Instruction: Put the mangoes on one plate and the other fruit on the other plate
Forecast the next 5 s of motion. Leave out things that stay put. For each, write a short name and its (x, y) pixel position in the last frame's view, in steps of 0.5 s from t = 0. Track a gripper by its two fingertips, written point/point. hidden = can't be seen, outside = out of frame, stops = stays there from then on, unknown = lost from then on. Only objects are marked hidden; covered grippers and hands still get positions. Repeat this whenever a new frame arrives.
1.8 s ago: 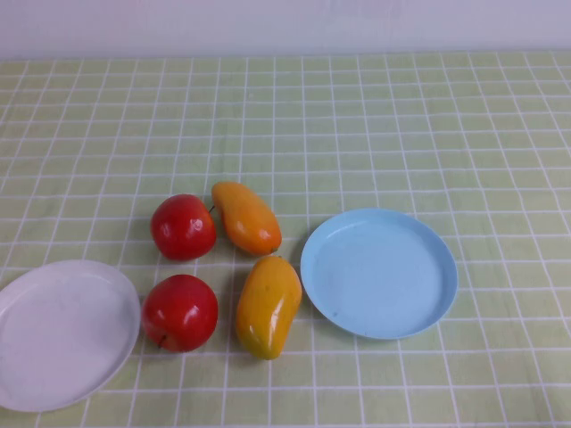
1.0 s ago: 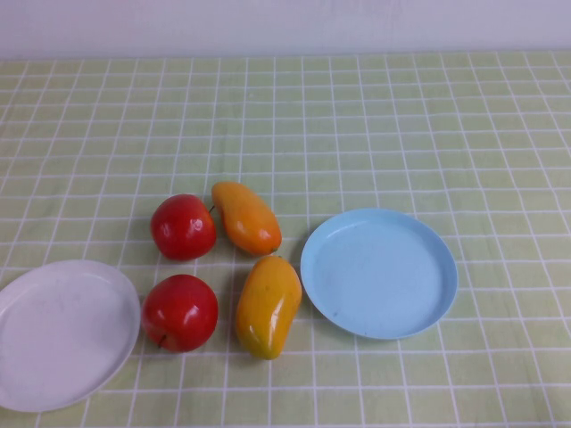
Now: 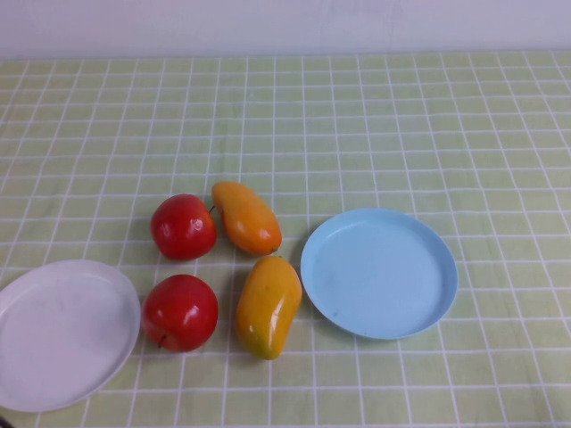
large red apple: (179, 313) (179, 313) (179, 313) (179, 313) (179, 313) (180, 315) (178, 319) (145, 324) (93, 329) (41, 334) (51, 344)
robot's left gripper: outside (29, 304)/(29, 304) (144, 307)/(144, 307) (158, 304)/(208, 331) (150, 287)/(202, 314) (156, 288)/(210, 310) (158, 291)/(204, 311) (111, 267)/(161, 291) outside/(42, 341) outside/(59, 318) (43, 233)/(108, 248)

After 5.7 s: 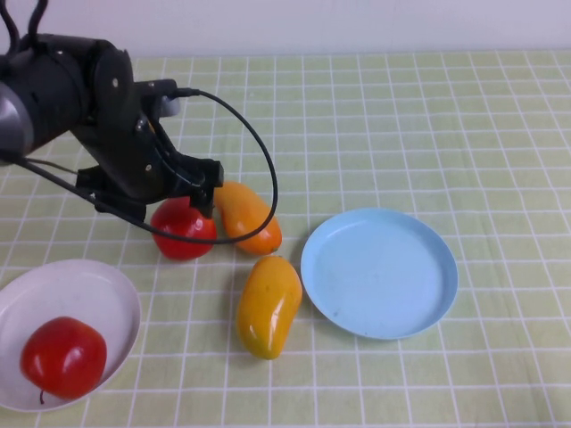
large red apple: (64, 358) (64, 358) (64, 358) (64, 358) (64, 358) (64, 358) (64, 358) (64, 358) (73, 356) stops
small red apple: (183, 227) (183, 227) (182, 227) (181, 228) (157, 237) (98, 257) (39, 277) (27, 291) (30, 288) (49, 278) (49, 278)
robot's left gripper: (148, 213)/(206, 210) (149, 215)/(205, 205) (151, 222)/(206, 212) (151, 221)/(206, 213) (138, 209)/(189, 207) (12, 223)/(76, 238) outside/(16, 273) outside/(45, 277) outside/(65, 277) outside/(37, 246) outside

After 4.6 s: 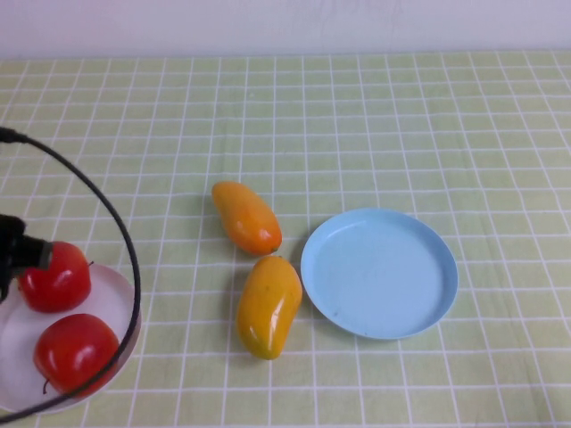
small red apple: (54, 276) (48, 278) (42, 280) (39, 280) (37, 281) (38, 281) (40, 280) stops
robot's left gripper: outside/(15, 259) outside outside outside outside outside stops
robot's right gripper: outside outside outside outside outside outside outside outside outside (489, 317)/(489, 317) (256, 311)/(291, 304)

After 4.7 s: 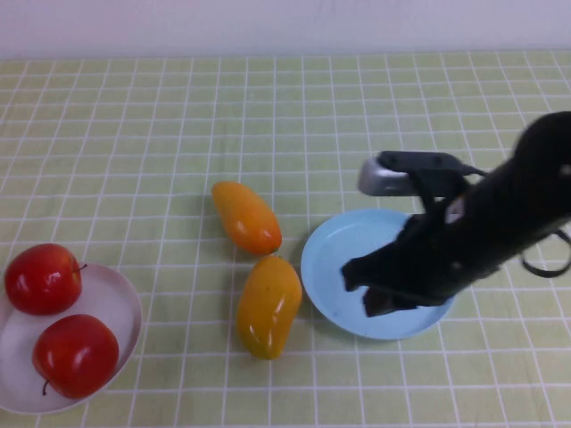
yellow mango: (269, 307) (269, 307) (269, 307) (275, 306) (290, 301) (337, 280) (352, 276) stops
robot's right gripper: (377, 303)/(379, 303) (222, 309)/(284, 304) (237, 300)/(300, 296) (233, 310)/(291, 304) (257, 304)/(306, 293) (337, 270)/(386, 262) (320, 286)/(376, 275) (289, 211)/(344, 187) (212, 214)/(248, 185) (222, 227)/(259, 202) (229, 240)/(262, 217)

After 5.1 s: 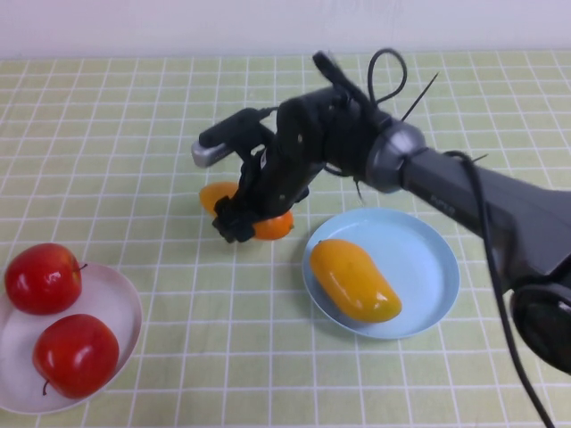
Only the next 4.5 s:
yellow mango: (354, 280) (355, 279) (354, 280) (347, 280) stops
orange mango: (246, 210) (345, 175) (412, 259) (403, 268) (398, 274) stops
robot's right gripper: (230, 233)/(263, 210) (320, 197)/(366, 181) (384, 280)/(432, 268) (379, 273)/(438, 260) (474, 244)/(483, 242) outside outside outside outside outside

